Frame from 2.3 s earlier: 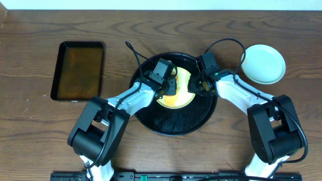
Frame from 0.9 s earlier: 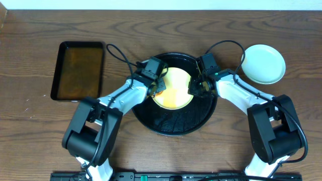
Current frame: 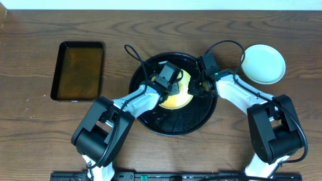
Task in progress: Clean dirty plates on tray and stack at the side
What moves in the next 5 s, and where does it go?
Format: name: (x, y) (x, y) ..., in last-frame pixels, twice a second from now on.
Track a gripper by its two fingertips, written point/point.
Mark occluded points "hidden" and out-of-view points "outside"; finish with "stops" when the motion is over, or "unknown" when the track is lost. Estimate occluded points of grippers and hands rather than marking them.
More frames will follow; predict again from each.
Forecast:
green and orange sponge: (169, 89) (153, 75) hidden (170, 88) hidden (162, 81) (145, 65) (150, 67) (155, 68) (160, 69) (172, 92)
robot's left gripper: (168, 85)/(169, 85) (152, 81)/(153, 81) (168, 80)/(169, 80) (156, 85)/(157, 85) (154, 77)/(155, 77) (163, 87)/(164, 87) (146, 70)/(147, 70) (169, 77)/(170, 77) (156, 76)/(157, 76) (161, 71)/(162, 71) (171, 91)/(171, 91)

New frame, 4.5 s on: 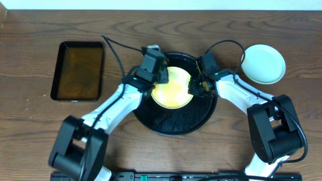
yellow plate: (173, 88) (173, 88) (173, 88) (173, 88) (181, 86) (197, 74) (202, 59) (203, 60) (199, 65) (231, 60) (270, 57)
green and orange sponge: (160, 69) (172, 92) hidden hidden hidden hidden hidden hidden hidden hidden hidden
robot's left gripper: (161, 71)/(162, 71) (171, 91)/(171, 91) (147, 77)/(148, 77) (135, 77)/(136, 77) (133, 81)/(134, 81) stops
robot's right gripper: (193, 90)/(193, 90) (193, 90)/(193, 90) (193, 90)/(193, 90) (193, 93)/(193, 93) (203, 83)/(203, 83) (217, 65)/(217, 65) (210, 49)/(210, 49) (210, 48)/(210, 48) (207, 53)/(207, 53) (251, 56)/(251, 56) (300, 66)/(300, 66)

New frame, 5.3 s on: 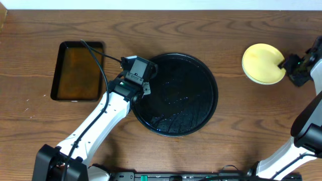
robot's left gripper: (133, 83)/(134, 83) (114, 71)/(115, 71) (72, 75)/(76, 71) (68, 73)/(80, 59) (73, 82)/(88, 66) stops
robot's right gripper: (279, 65)/(290, 78) (218, 62)/(233, 71) (167, 83)/(187, 81) (169, 78)/(191, 74) (190, 92)/(219, 80) (199, 110)/(227, 97) (205, 102)/(234, 93) (225, 116)/(249, 118) (225, 107)/(250, 100) (235, 102)/(261, 101) (238, 102)/(266, 103)

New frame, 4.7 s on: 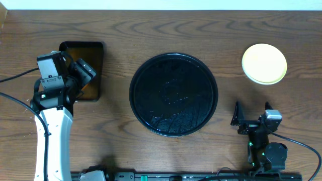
robot's left gripper: (73, 82)/(88, 66) (73, 82)/(88, 66) (73, 82)/(88, 66) (74, 83)/(89, 67) (88, 96)/(107, 88) (93, 110)/(112, 105) (96, 111)/(116, 109) (91, 105)/(113, 104) (87, 104)/(110, 102) stops

